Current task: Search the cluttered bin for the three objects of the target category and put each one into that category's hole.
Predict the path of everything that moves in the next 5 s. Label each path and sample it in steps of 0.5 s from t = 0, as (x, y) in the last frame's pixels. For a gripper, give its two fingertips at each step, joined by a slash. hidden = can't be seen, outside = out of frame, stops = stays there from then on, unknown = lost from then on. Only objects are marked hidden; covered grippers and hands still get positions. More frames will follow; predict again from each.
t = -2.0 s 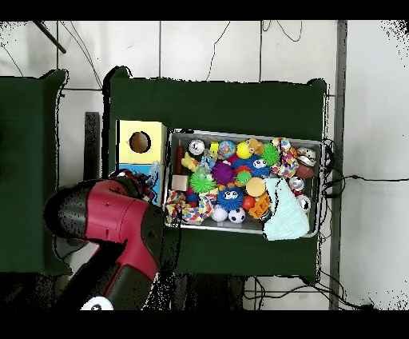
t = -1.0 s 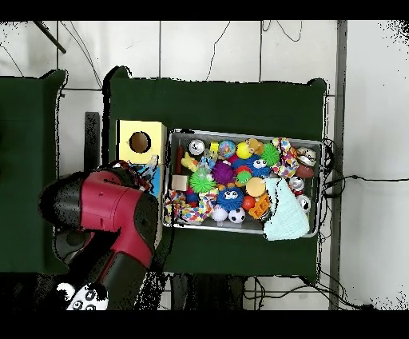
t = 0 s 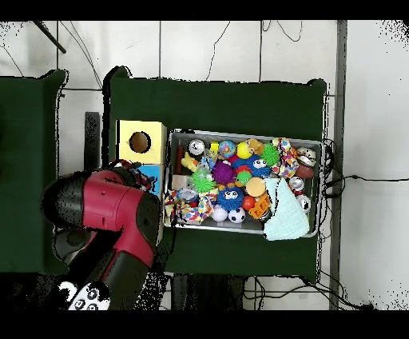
gripper: (145, 167)/(155, 177) (161, 161)/(171, 172) (195, 156)/(204, 168) (197, 160)/(206, 172) (199, 171)/(207, 182) (195, 175)/(203, 187) (173, 174)/(181, 184) (192, 172)/(200, 184) (203, 171)/(210, 182) (198, 174)/(205, 185) (191, 175)/(198, 185)

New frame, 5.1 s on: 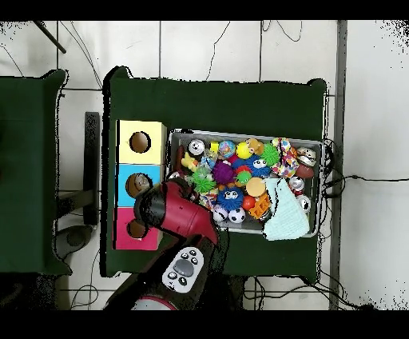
gripper: (189, 174)/(197, 184) (183, 171)/(191, 180) (183, 172)/(191, 182) (184, 173)/(191, 182) (186, 179)/(193, 188) (190, 186)/(197, 196) (187, 183)/(194, 194) (183, 177)/(190, 187) (184, 171)/(191, 181) (185, 178)/(192, 187) (184, 177)/(191, 187)

